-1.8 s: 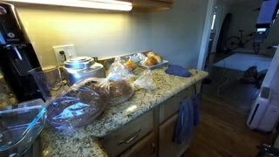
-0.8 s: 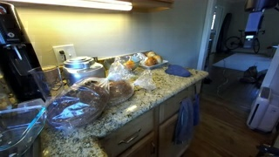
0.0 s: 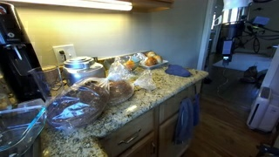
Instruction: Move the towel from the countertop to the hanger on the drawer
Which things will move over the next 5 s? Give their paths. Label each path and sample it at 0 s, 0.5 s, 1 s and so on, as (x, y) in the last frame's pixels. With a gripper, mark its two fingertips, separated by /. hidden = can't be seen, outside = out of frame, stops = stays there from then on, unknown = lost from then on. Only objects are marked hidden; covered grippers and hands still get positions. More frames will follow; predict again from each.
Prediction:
gripper: (228, 61)/(225, 65) (228, 61)/(225, 65) (222, 60)/(219, 64) (210, 59)/(205, 63) (202, 61)/(198, 65) (202, 61)/(197, 64) (202, 59)/(196, 62) (198, 59)/(192, 62) (193, 61)/(187, 64) (192, 61)/(186, 64) (187, 62)/(181, 65)

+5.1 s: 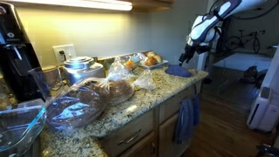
blue oven mitt towel: (178, 71) (178, 71) (178, 71) (178, 71) (179, 70) (182, 70) (189, 72) (191, 73) (200, 77) (208, 80) (215, 84)
gripper: (186, 63)/(180, 65) (183, 65)/(177, 68) (179, 66)/(174, 68) (176, 67)/(173, 68) (175, 67)/(175, 67) (180, 64)/(179, 64) (187, 64)/(187, 64) (188, 64)/(187, 64) (188, 65)/(188, 65) (197, 67)/(197, 67) (208, 73)/(208, 73)

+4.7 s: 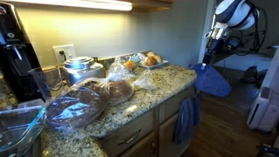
blue oven mitt towel: (211, 81) (217, 85) (222, 89) (228, 94) (234, 103) (229, 104) (225, 105) (220, 105) (218, 105) (216, 106) (212, 107)
gripper: (202, 70)/(202, 70) (208, 74)/(208, 74) (209, 74)/(208, 74) (219, 83)/(218, 83) (223, 91)/(223, 91) (221, 93)/(221, 93) (218, 94)/(218, 94) (213, 95)/(213, 95) (211, 95)/(211, 94) (210, 96)/(209, 96) (208, 96)/(207, 96)

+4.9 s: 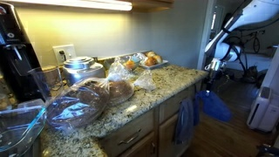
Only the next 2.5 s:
blue oven mitt towel: (214, 106) (207, 109) (201, 112) (197, 113) stops
gripper: (208, 96)/(208, 96) (208, 97)/(207, 97) (209, 99)/(207, 99) (208, 97)/(206, 98) (212, 96)/(209, 97) (219, 89)/(215, 91)

